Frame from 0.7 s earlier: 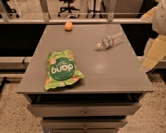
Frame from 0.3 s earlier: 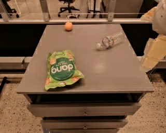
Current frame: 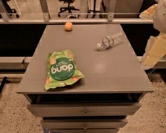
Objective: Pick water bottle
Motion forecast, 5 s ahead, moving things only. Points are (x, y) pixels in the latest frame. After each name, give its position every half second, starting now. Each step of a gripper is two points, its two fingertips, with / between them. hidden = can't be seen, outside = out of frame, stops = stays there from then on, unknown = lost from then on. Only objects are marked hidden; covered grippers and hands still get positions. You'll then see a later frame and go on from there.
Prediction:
clear plastic water bottle: (111, 41) (111, 41) (111, 41) (111, 41) (111, 41) (111, 41) (111, 41) (111, 41) (110, 40) (108, 34) (106, 29)
robot gripper: (140, 16)/(144, 68) (137, 13)/(144, 60) (131, 13)/(139, 54) (123, 14)/(130, 49) (113, 16)/(119, 46) (108, 21)/(114, 47) (106, 25)/(112, 48) (106, 30)/(111, 48) (107, 35)/(109, 45) (104, 29)/(108, 39) (103, 23)/(106, 35)

